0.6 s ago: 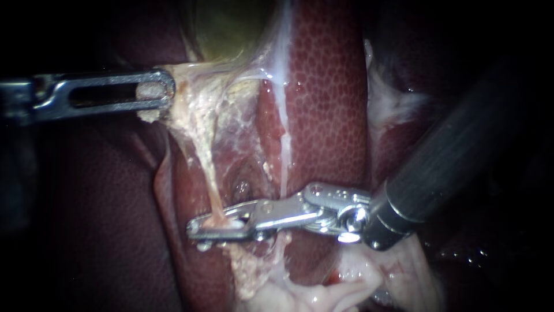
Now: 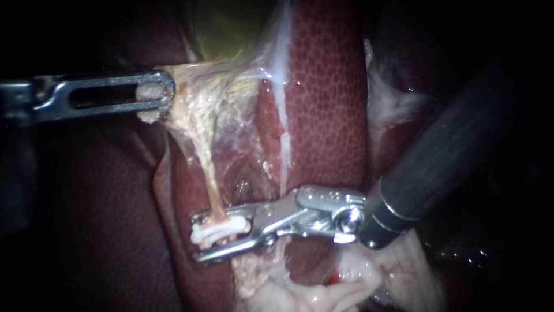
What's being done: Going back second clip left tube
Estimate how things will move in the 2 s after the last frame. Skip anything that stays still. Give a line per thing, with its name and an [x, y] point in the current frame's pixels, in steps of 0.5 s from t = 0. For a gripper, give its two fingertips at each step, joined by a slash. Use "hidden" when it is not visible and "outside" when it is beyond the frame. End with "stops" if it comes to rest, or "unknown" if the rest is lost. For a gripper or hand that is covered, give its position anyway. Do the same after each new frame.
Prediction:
white surgical clip: [218, 228] [216, 223] [218, 223] [218, 224] [237, 228]
white surgical clip: [223, 234] [222, 232] [223, 232] [223, 232] [241, 235]
green gallbladder with pale neck: [222, 57] [222, 57] [222, 57] [222, 57] [233, 61]
tan cystic duct tube: [213, 195] [212, 196] [213, 197] [213, 198] [236, 202]
left gripper: [175, 87]/[171, 95] [174, 87]/[171, 95] [173, 87]/[170, 96] [173, 88]/[170, 96] [205, 98]/[202, 107]
right gripper: [192, 218]/[195, 258] [220, 189]/[227, 235] [272, 165]/[280, 215] [315, 146]/[325, 202] [329, 146]/[340, 201]

